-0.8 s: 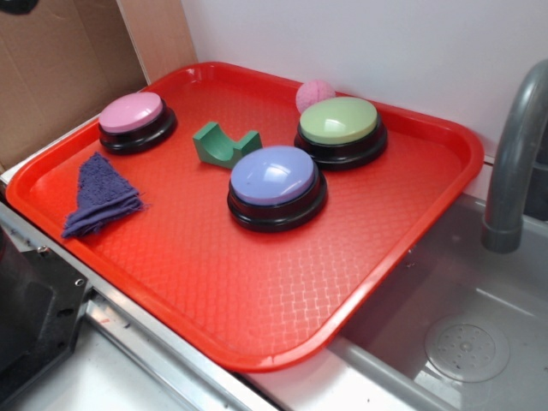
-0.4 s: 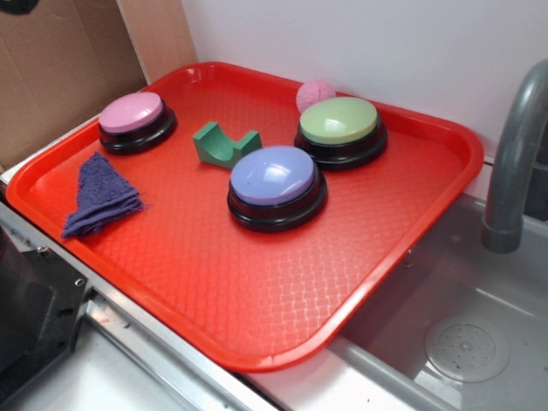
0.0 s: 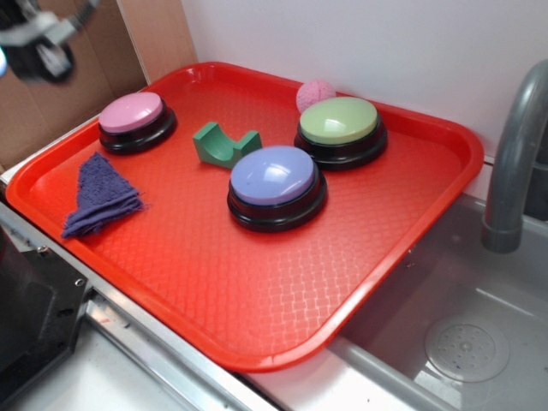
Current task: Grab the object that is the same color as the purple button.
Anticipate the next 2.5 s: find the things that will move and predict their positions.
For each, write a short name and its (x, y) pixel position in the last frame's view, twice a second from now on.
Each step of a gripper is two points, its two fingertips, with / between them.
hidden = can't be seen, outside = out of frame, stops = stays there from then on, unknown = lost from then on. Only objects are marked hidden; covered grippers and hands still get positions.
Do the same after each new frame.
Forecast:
purple cloth: (102, 198) (102, 198) (101, 198) (96, 201) (80, 211) (72, 170)
robot's right gripper: outside/(54, 75) (35, 160)/(101, 152) (61, 196)/(122, 184) (87, 193)/(134, 180) (95, 189)/(128, 183) (111, 131)/(132, 135)

